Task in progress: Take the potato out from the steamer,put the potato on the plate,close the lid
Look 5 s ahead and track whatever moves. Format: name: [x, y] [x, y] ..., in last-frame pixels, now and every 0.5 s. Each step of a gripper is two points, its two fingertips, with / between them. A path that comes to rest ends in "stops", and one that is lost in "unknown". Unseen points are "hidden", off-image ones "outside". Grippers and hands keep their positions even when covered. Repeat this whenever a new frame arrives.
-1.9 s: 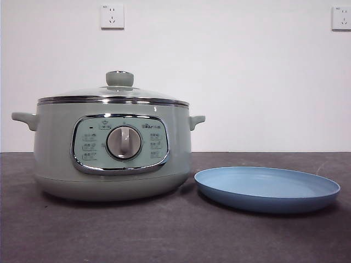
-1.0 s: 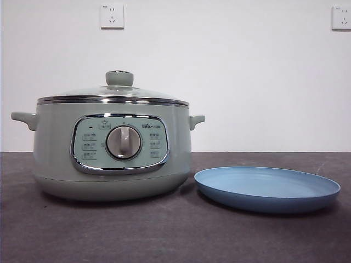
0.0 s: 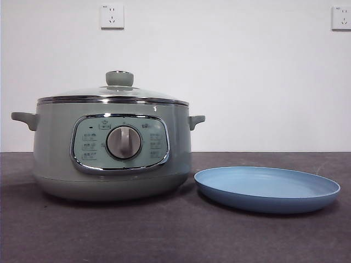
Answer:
glass steamer lid with knob: [114, 93] [114, 93] [114, 93] [114, 93] [114, 93] [114, 93] [113, 93] [113, 87] [112, 67] hidden hidden
left gripper: outside outside outside outside [86, 27]/[126, 11] [98, 79]/[136, 71] [107, 88]/[132, 85] [108, 78]/[131, 77] [104, 49]/[129, 55] outside outside

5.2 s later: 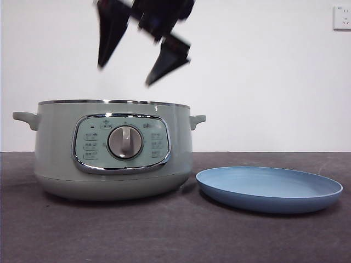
glass steamer lid with knob: hidden hidden hidden hidden [82, 1] [84, 1] [85, 1] [88, 3] [100, 27] [115, 72] [115, 92]
orange-brown potato: hidden hidden hidden [224, 5] [275, 21] [280, 119] [271, 170] [272, 176] stops
left gripper: outside outside outside outside outside outside outside outside outside [110, 55]/[133, 57] [112, 86]/[133, 83]
right gripper: [100, 68]/[147, 85] [92, 133]/[138, 144] [119, 116]/[149, 120] [208, 2]/[240, 0] [258, 20]/[291, 16] [260, 123]/[297, 115] [251, 173]/[289, 168] [247, 135]/[292, 140] [257, 76]/[309, 90] [282, 41]/[336, 58] [282, 41]/[336, 58]

